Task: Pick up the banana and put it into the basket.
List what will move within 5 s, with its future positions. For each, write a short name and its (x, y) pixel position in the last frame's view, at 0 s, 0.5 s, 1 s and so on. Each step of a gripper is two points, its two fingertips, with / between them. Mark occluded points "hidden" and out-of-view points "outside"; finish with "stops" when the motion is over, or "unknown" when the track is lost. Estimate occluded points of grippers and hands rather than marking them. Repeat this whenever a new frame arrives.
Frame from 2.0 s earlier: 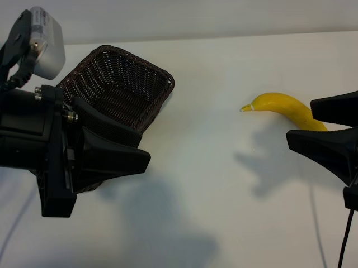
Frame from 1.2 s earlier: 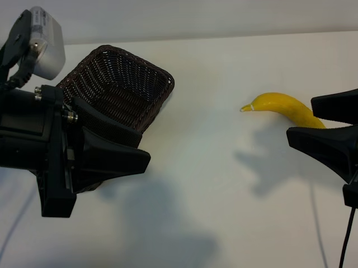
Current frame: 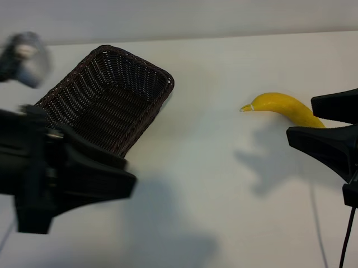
robot's left gripper: (129, 173)/(138, 192) outside outside outside outside outside outside outside/(6, 152) outside/(14, 150) outside/(22, 152) (12, 171)/(33, 156)

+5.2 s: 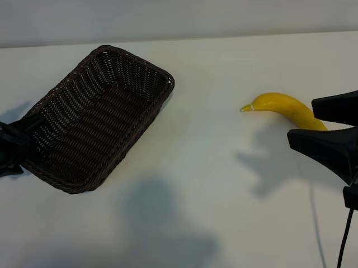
dark brown wicker basket: (91, 119) (106, 127) (121, 123) (136, 113) (155, 111) (158, 126) (164, 133) (162, 135) (166, 137) (171, 139) (172, 139)
robot's left gripper: (18, 169)/(37, 154) (25, 163)/(35, 156) (41, 142)/(50, 137) (44, 122)/(52, 119) (75, 109)/(82, 107) (85, 111)/(91, 109) (91, 118)/(98, 116) (89, 118)/(97, 117) (99, 122)/(106, 121) (100, 124)/(109, 122) (87, 125)/(111, 120)

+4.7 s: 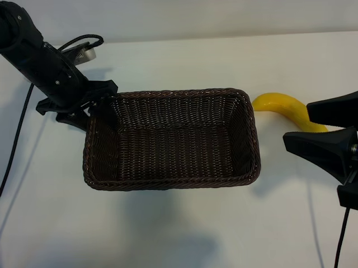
robot's left gripper: (95, 128)/(116, 124) (65, 83)/(91, 80) (74, 113)/(96, 112) (71, 141)/(94, 144) (70, 141)/(93, 144) (67, 137)/(90, 142) (70, 135)/(93, 140) (72, 135)/(94, 138) (72, 130)/(94, 133) (75, 128)/(97, 131) (76, 127)/(98, 130)
robot's right gripper: (291, 141)/(310, 114) (291, 141)/(310, 114) (291, 141)/(310, 114) (292, 146)/(310, 118) (315, 88)/(341, 69) (286, 94)/(304, 88) (285, 107)/(301, 101) (282, 128)/(299, 120) (293, 129)/(310, 119) (293, 125)/(311, 115) (293, 133)/(310, 123)

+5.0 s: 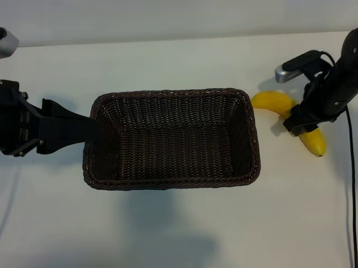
yellow banana: (289, 115) (292, 118) (294, 84) (280, 62) (245, 80) (210, 97) (195, 116) (187, 136) (181, 153) stops
robot's left gripper: (76, 127)/(98, 130) (76, 127)/(98, 130) (76, 126)/(98, 129) (73, 115)/(95, 119) (74, 124)/(96, 127) (73, 126)/(94, 129) (72, 126)/(94, 130) (72, 126)/(94, 130) (72, 126)/(94, 130) (69, 133)/(91, 136) (69, 131)/(92, 133)
robot's right gripper: (293, 132)/(311, 122) (295, 133)/(308, 125) (304, 88)/(320, 79) (279, 79)/(295, 72) (239, 107)/(254, 99) (213, 122)/(227, 114) (202, 128)/(217, 120) (204, 135)/(222, 124) (215, 125)/(234, 113) (247, 92)/(265, 82) (264, 75)/(283, 64)

